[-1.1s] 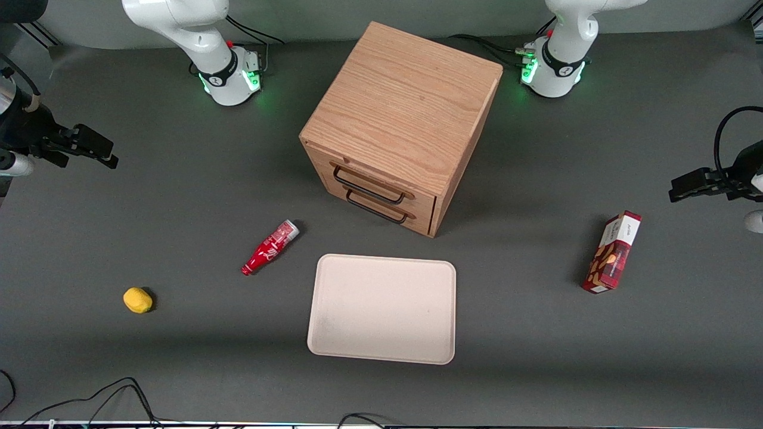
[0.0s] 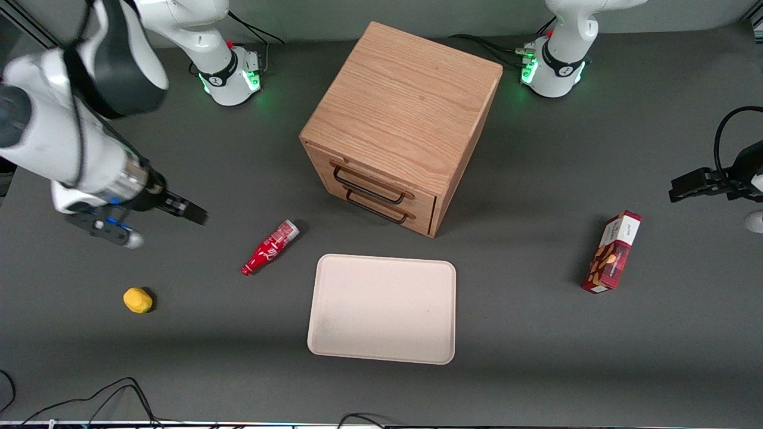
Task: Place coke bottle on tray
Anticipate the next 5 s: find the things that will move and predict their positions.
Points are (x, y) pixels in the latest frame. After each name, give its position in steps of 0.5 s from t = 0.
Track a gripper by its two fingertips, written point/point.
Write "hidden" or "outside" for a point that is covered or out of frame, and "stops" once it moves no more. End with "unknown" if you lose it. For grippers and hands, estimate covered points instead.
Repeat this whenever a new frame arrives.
red coke bottle: (271, 247) (271, 247) (271, 247) (271, 247) (269, 248) (262, 253) (263, 269) (271, 291) (279, 313) (294, 318) (311, 319)
gripper: (172, 206)/(206, 221) (243, 228)/(267, 249) (265, 241)/(285, 262) (267, 236)/(286, 257) (268, 236)/(286, 255) (269, 244)/(280, 256) (231, 250)/(247, 262) (200, 264)/(223, 270) (263, 308)/(285, 309) (307, 311)/(325, 312) (318, 313)/(335, 315)

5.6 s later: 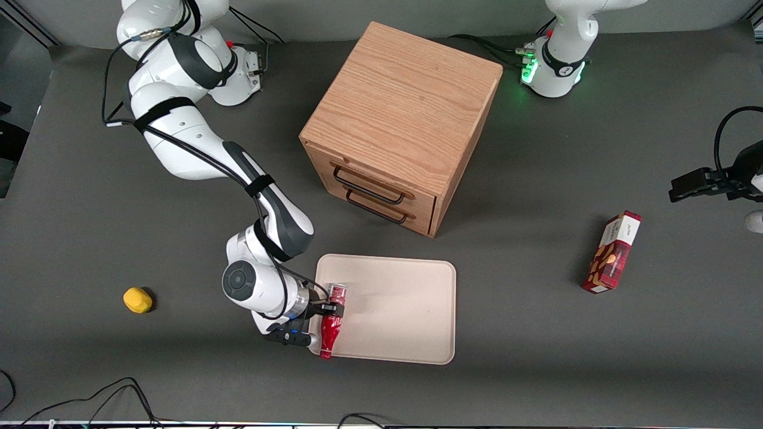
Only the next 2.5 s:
gripper: (321, 312)/(342, 314) (318, 312)/(344, 315) (299, 315)/(331, 318) (221, 291)/(259, 296) (120, 214)/(160, 220) (97, 157)/(138, 161)

